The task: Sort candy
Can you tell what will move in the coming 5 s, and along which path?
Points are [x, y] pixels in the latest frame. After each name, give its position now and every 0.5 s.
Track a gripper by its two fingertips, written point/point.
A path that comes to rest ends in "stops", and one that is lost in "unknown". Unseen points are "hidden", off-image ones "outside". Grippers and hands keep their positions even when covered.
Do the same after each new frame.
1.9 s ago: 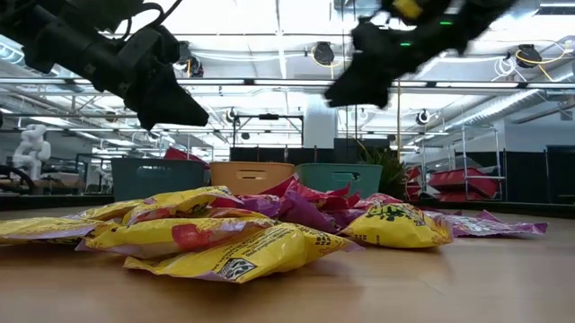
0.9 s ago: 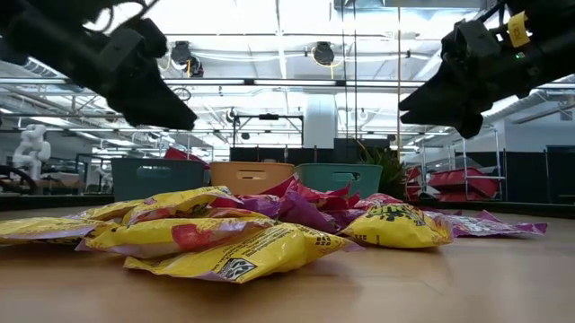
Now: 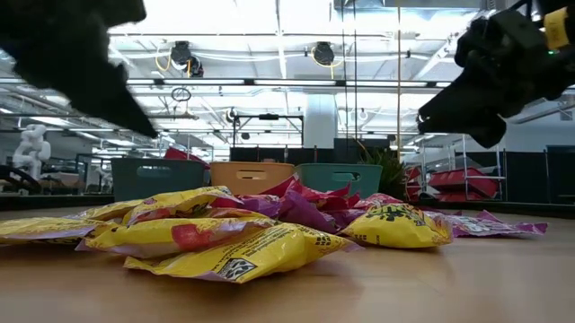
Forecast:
yellow candy bag: [121, 214] [124, 214] [121, 214] [128, 141] [143, 137] [159, 133] [170, 130] [174, 144] hidden hidden hidden
robot's left gripper: [156, 140]/[150, 132] [110, 223]/[98, 227] [104, 223]/[102, 224] [129, 140]/[128, 140] [156, 93]/[156, 93] [174, 125]/[175, 125] [170, 129]/[172, 129] [172, 127]/[175, 127] [171, 126]/[180, 126] [183, 124]/[190, 121] [194, 91]/[195, 82]
robot's right gripper: [421, 113]/[420, 127] [434, 115]/[433, 131] [429, 109]/[428, 123] [429, 109]/[428, 123] [424, 108]/[424, 121] [417, 108]/[420, 119] stops

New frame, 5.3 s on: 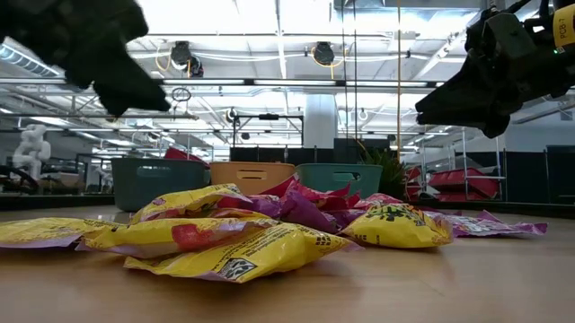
purple candy bag: [429, 220] [429, 220] [429, 220] [429, 219] [433, 215] [442, 189] [370, 122] hidden hidden hidden hidden
robot's left gripper: [167, 108]/[162, 97] [144, 123]/[131, 111] [149, 133]/[137, 122] [150, 132]/[138, 120] stops
robot's right gripper: [417, 107]/[419, 118] [430, 144]/[433, 154] [425, 182]/[429, 186] [417, 230]/[423, 229] [427, 221]/[427, 221] [452, 174]/[452, 174] [375, 105]/[375, 105] [347, 109]/[347, 109] [348, 132]/[352, 132] [342, 129]/[355, 132] [334, 108]/[345, 115]

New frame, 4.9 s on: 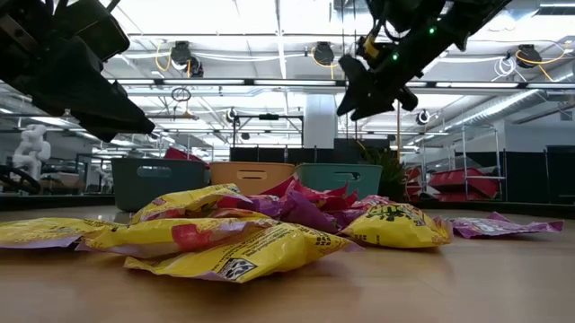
red Skittles bag: [363, 204] [363, 204] [363, 204] [362, 202] [358, 199] [355, 135] [364, 179] [349, 174] [320, 154] [291, 133] [274, 121]
robot's right gripper: [338, 114]/[350, 119] [332, 107]/[338, 118] [382, 162]/[390, 164] [366, 208]/[374, 208] [372, 211]/[372, 211] [368, 131]/[368, 131] [371, 168]/[374, 170] [362, 156]/[362, 156] [296, 73]/[296, 73] [288, 76]/[288, 76] [266, 102]/[270, 104]

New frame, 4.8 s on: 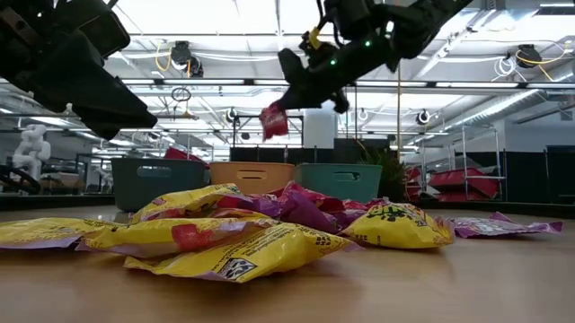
yellow candy bag: [49, 231] [49, 231] [49, 231] [49, 231] [49, 231] [52, 231] [58, 231] [63, 231] [66, 215] [68, 189] [133, 109]
robot's left gripper: [153, 122]/[142, 110] [153, 123]/[142, 110] [154, 121]/[143, 108] [161, 106]/[150, 90] [172, 111]/[158, 88] [169, 106]/[149, 79] [140, 120]/[92, 86] [74, 252]/[29, 246] [95, 260]/[68, 270] [37, 237]/[30, 237] [139, 77]/[138, 75]
robot's right gripper: [277, 105]/[278, 105] [263, 100]/[272, 106] [291, 105]/[298, 111] [367, 98]/[373, 109] [387, 67]/[389, 82] [397, 81]/[398, 93] stops

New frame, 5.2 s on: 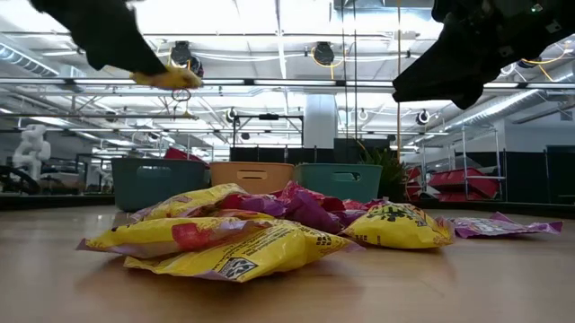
yellow candy bag: [167, 78] [176, 119] [176, 134] hidden hidden hidden hidden hidden hidden hidden hidden
purple candy bag: [501, 226] [501, 226] [501, 226] [501, 226] [501, 226] [501, 226] [501, 226] [497, 226] [476, 225] [429, 189] [366, 129]
robot's left gripper: [168, 80]/[168, 79] [177, 120]/[178, 119] [176, 135]/[177, 135] [179, 134]/[181, 133] [175, 134]/[183, 133] [197, 115]/[200, 107] [199, 59]/[192, 45] [165, 71]/[156, 55] [156, 103]/[148, 90] [154, 116]/[145, 106] [154, 115]/[144, 106]
robot's right gripper: [395, 85]/[395, 96] [393, 86]/[394, 97] [394, 86]/[394, 97] [394, 86]/[394, 97] [394, 86]/[394, 97] [394, 86]/[394, 97] [401, 89]/[402, 101] [461, 139]/[454, 150] [487, 228]/[473, 227] [486, 239]/[484, 238] [375, 103]/[376, 103]

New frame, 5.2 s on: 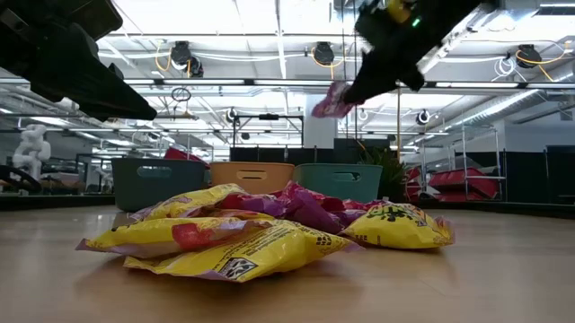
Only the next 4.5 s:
purple candy bag: [337, 100] [335, 142] hidden hidden hidden hidden hidden hidden hidden hidden
red Skittles bag: [313, 200] [313, 200] [313, 200] [313, 200] [313, 200] [313, 202] [314, 168] [298, 119] [267, 102] [251, 93]
red Skittles bag: [268, 202] [268, 202] [268, 202] [268, 202] [268, 202] [266, 201] [267, 187] [265, 179] [255, 195] [250, 203]
robot's right gripper: [347, 102]/[347, 103] [337, 133]/[341, 134] [331, 133]/[344, 135] [316, 126]/[326, 135] [324, 142]/[323, 152] [298, 204]/[300, 208] [303, 185]/[303, 186] [315, 82]/[315, 82] [284, 81]/[284, 82] [251, 111]/[253, 113]

